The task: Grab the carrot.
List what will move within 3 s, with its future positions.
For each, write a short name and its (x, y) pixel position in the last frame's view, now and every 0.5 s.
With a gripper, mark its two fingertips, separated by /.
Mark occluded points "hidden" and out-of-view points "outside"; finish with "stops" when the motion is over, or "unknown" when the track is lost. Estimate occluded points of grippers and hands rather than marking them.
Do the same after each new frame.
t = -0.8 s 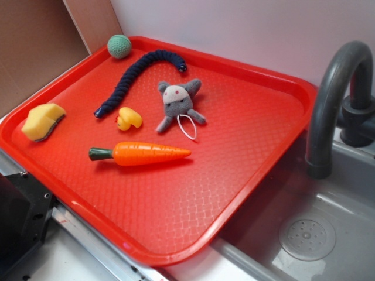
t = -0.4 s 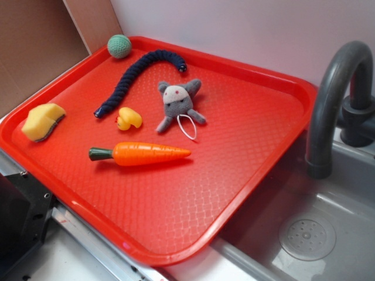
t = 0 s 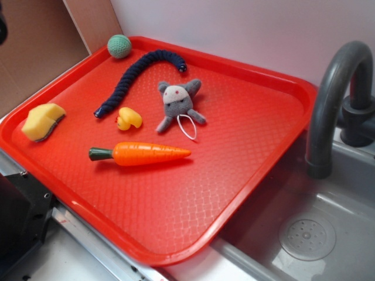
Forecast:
orange toy carrot: (139, 154) (139, 154) (139, 154) (139, 154) (143, 149) (149, 141) (144, 143)
robot's right gripper: (14, 26)/(21, 47) (91, 53)/(83, 85) (129, 97)/(120, 129) (144, 139)/(131, 170) (150, 154)/(133, 183) (155, 160)/(144, 182) (120, 133)/(118, 155)

